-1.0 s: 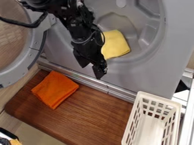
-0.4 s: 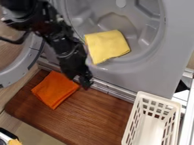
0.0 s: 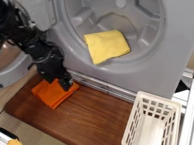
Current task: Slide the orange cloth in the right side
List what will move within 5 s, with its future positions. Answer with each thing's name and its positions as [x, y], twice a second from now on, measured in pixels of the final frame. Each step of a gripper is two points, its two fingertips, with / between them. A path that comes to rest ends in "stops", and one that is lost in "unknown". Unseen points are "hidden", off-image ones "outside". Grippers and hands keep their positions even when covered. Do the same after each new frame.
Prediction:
orange cloth: [55, 90] [55, 90] [55, 90] [55, 90] [55, 90] [64, 91] [81, 97] [98, 103] [110, 108] [112, 110] [112, 110]
white plastic basket: [153, 124] [153, 124] [153, 124] [153, 124] [153, 124] [153, 124] [155, 124] [156, 124] [159, 126] [162, 127] [162, 127]
black robot gripper: [50, 83]/[66, 91] [45, 87]/[60, 94] [47, 88]/[62, 95] [50, 90]/[64, 97] [56, 93]/[71, 100] [68, 92]/[81, 100] [86, 97]/[99, 106] [104, 101]/[116, 113] [118, 105]/[129, 118] [119, 97]/[131, 111] [118, 84]/[130, 98]

